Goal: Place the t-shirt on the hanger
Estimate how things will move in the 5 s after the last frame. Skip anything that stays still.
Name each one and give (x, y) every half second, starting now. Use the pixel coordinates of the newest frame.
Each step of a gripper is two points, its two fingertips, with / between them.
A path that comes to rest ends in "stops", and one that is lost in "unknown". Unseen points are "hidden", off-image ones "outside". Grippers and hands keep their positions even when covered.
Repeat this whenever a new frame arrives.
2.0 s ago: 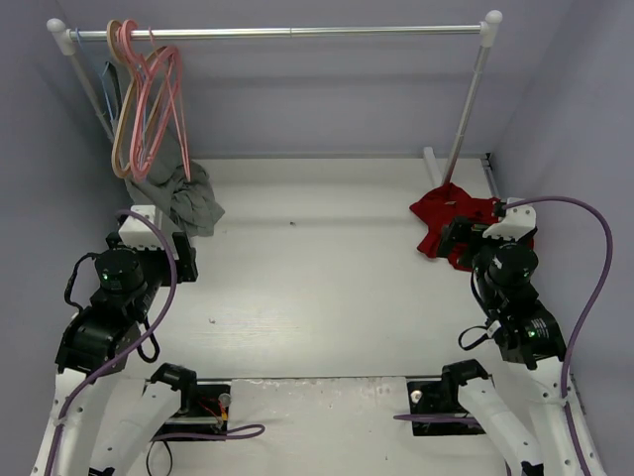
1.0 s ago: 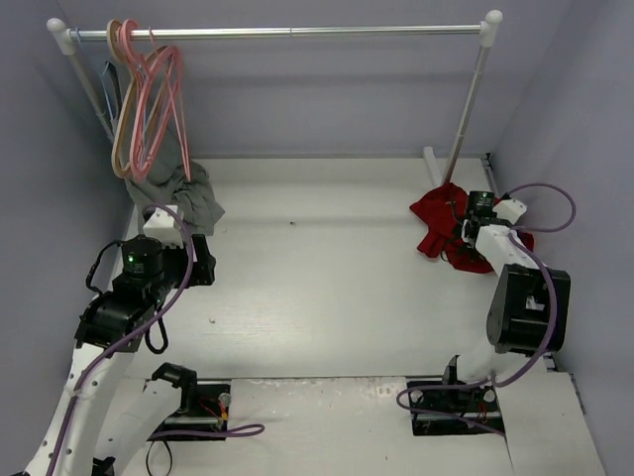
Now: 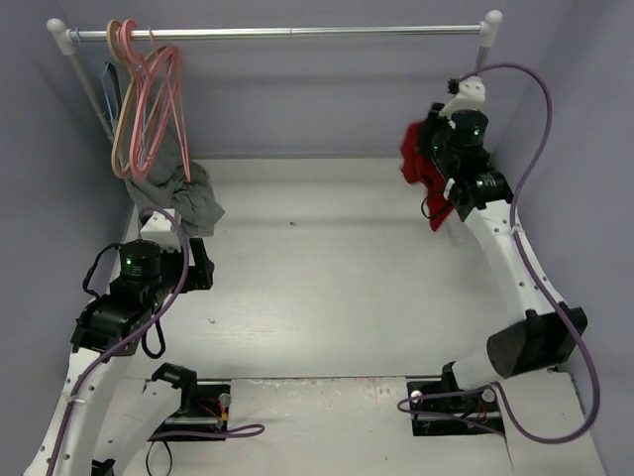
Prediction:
red t-shirt: (433, 171) (324, 247) (317, 282) (317, 283) (317, 283) (317, 283) (316, 283) (316, 269) (324, 194) (311, 158) (297, 210)
left gripper: (175, 240)/(196, 238) (174, 237)/(196, 234) (215, 241)/(233, 239) (279, 249)/(294, 251) (290, 253)/(302, 256) (297, 255)/(307, 257) (299, 251)/(305, 252) (294, 234)/(297, 236) (259, 156)/(263, 157) (226, 122)/(230, 124) (243, 186)/(254, 188)
right gripper: (420, 137)/(423, 140) (377, 208)/(400, 209) (371, 261)/(389, 263) (359, 293)/(375, 295) (359, 297)/(374, 299) (357, 300)/(372, 303) (351, 302)/(366, 305) (354, 289)/(366, 290) (376, 175)/(382, 175) (386, 138)/(389, 136) (371, 226)/(385, 224)

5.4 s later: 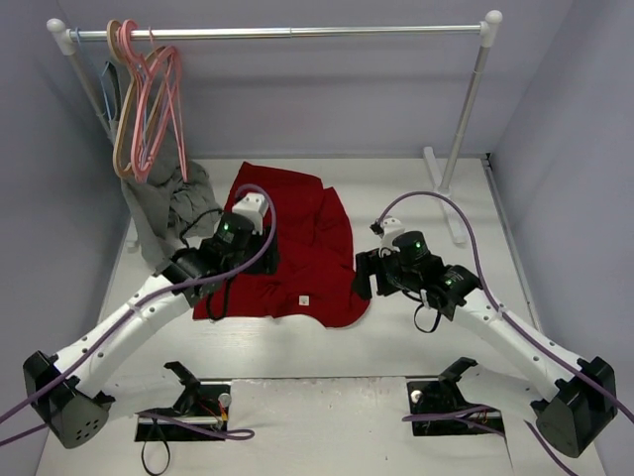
red t-shirt: (286, 251) (286, 251) (286, 251) (286, 251) (286, 251) (286, 251) (286, 251) (286, 249) (282, 239) (280, 234) (280, 234)
thin pink wire hanger: (173, 106) (173, 106) (174, 106) (174, 106) (177, 101) (188, 74) (203, 121) (242, 211) (248, 231) (255, 243) (264, 247)
left gripper: (257, 237)/(273, 240) (224, 155)/(246, 155) (192, 125)/(212, 125) (182, 119)/(193, 119) (181, 113)/(186, 113) (174, 93)/(178, 93) (184, 142)/(188, 142) (219, 228)/(223, 230) (224, 247)/(228, 249) (229, 258)/(233, 260) (235, 263)/(239, 265)
right gripper: (360, 296)/(381, 294) (354, 277)/(377, 274) (352, 273)/(374, 269) (349, 272)/(371, 267) (347, 271)/(368, 266) (345, 270)/(366, 265) (345, 269)/(366, 264) (341, 275)/(356, 271) (336, 238)/(343, 238) (333, 229)/(344, 233) (339, 235)/(348, 244)

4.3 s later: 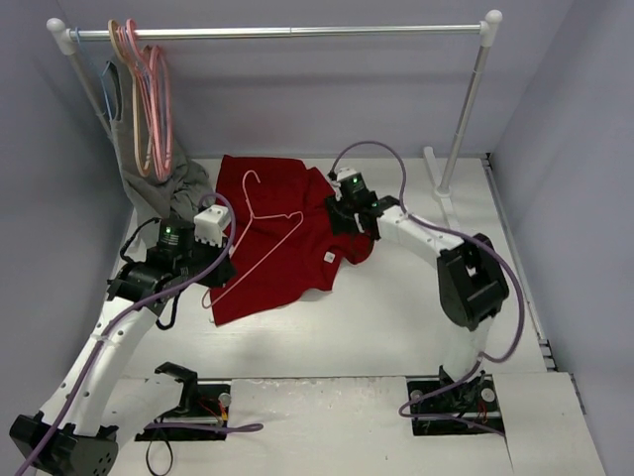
thin pink wire hanger: (252, 241) (261, 245) (270, 250) (282, 256) (294, 261) (294, 269) (287, 273) (284, 275) (284, 275) (287, 270) (294, 261)
left gripper: (227, 257)/(231, 259) (233, 261)/(237, 263) (240, 266)/(244, 268) (250, 271)/(254, 273) (261, 276)/(265, 278) (262, 282)/(266, 284) (257, 285)/(261, 287) (254, 287)/(258, 289) (255, 287)/(259, 289) (257, 282)/(261, 283) (264, 273)/(268, 275)
right gripper: (331, 227)/(342, 229) (337, 233)/(347, 240) (343, 238)/(351, 251) (349, 237)/(358, 254) (352, 230)/(362, 251) (353, 232)/(363, 253) (349, 232)/(361, 254) (347, 235)/(359, 255) (351, 241)/(358, 252) (355, 242)/(358, 245) (358, 239)/(361, 242)

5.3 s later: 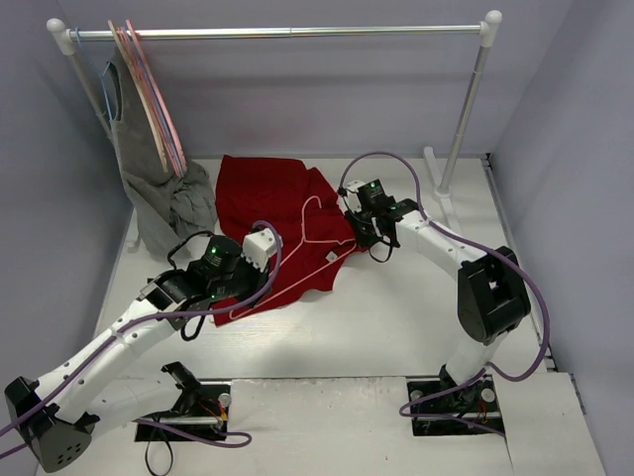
red t-shirt: (280, 234) (283, 231) (293, 230) (302, 229) (306, 228) (306, 228) (309, 225) (311, 224) (311, 226) stops
thin pink wire hanger: (299, 260) (310, 254) (319, 234) (330, 223) (339, 207) (343, 195) (345, 193) (346, 194) (346, 196) stops
left gripper: (267, 272)/(271, 274) (280, 274)/(284, 276) (291, 255)/(295, 257) (304, 252)/(308, 254) (315, 237)/(319, 239) (321, 225)/(325, 227) (321, 227)/(325, 229) (320, 230)/(323, 232) (319, 232)/(323, 234) (318, 234)/(322, 236) (314, 224)/(327, 233)
right gripper: (358, 239)/(361, 242) (356, 225)/(359, 228) (359, 206)/(362, 209) (372, 183)/(375, 186) (359, 180)/(362, 183) (342, 182)/(353, 190) (368, 184)/(389, 187) (381, 189)/(404, 189) (366, 184)/(388, 193) (351, 179)/(371, 197) (355, 182)/(363, 189)

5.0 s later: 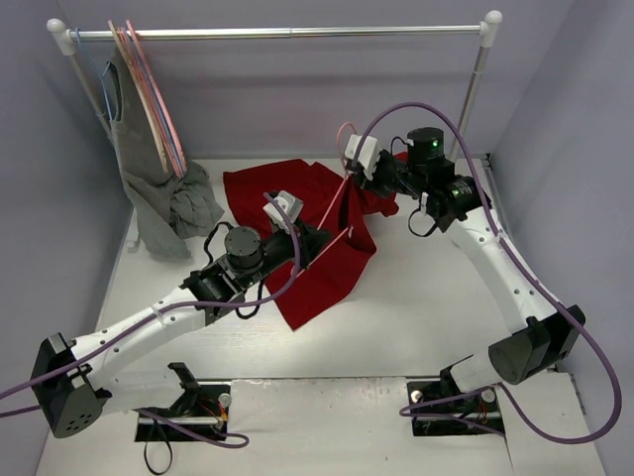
red t-shirt: (312, 229) (316, 231) (318, 232) (317, 231) (316, 230) (316, 230) (318, 230) (320, 228) (328, 221) (329, 216) (323, 213)
thin pink wire hanger: (348, 200) (358, 203) (354, 196) (342, 179) (336, 172) (340, 175) (346, 175) (354, 179) (360, 187) (353, 195) (343, 201)
left gripper: (316, 226)/(328, 235) (297, 199)/(320, 214) (255, 138)/(279, 145) (295, 179)/(315, 183) (330, 204)/(345, 207) (346, 213)/(357, 216) (347, 223)/(352, 226) (328, 224)/(331, 226) (290, 203)/(293, 204) (268, 183)/(272, 184) (263, 172)/(267, 173)
right gripper: (355, 180)/(363, 188) (361, 193)/(365, 196) (365, 189)/(368, 192) (354, 175)/(357, 178) (349, 171)/(352, 173) (352, 173)/(355, 176) (357, 173)/(360, 176) (367, 177)/(370, 180) (375, 186)/(378, 189) (371, 197)/(374, 200) (361, 206)/(364, 209)

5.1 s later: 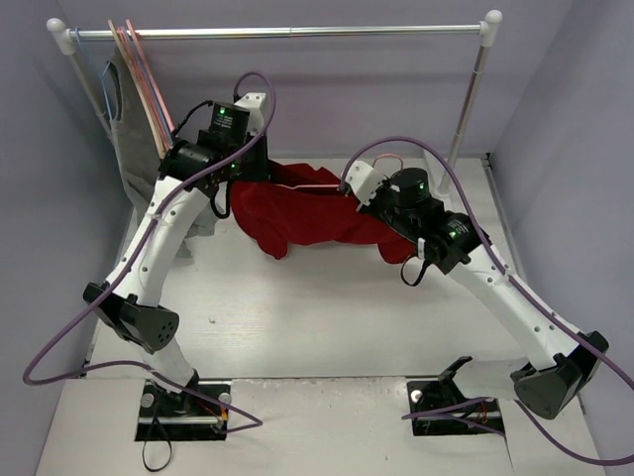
red t-shirt: (322, 212) (309, 219) (310, 223) (319, 222) (322, 227) (317, 231) (316, 232) (318, 231) (320, 231) (336, 228) (318, 184)
thin pink wire hanger: (342, 201) (323, 209) (328, 219) (340, 220) (342, 228) (342, 232) (341, 235) (338, 239) (337, 241) (350, 211) (337, 126)
left gripper: (263, 171)/(266, 172) (278, 185)/(282, 186) (284, 195)/(288, 196) (306, 190)/(310, 191) (312, 186)/(324, 188) (286, 189)/(299, 180) (275, 209)/(289, 191) (287, 228)/(297, 206) (296, 237)/(302, 221) (298, 209)/(300, 204) (282, 147)/(284, 142)
right gripper: (360, 207)/(363, 210) (335, 217)/(338, 220) (337, 227)/(340, 230) (346, 227)/(349, 230) (349, 237)/(352, 240) (356, 236)/(359, 239) (358, 236)/(361, 239) (356, 238)/(359, 241) (354, 239)/(357, 242) (363, 210)/(371, 218) (391, 177)/(409, 206)

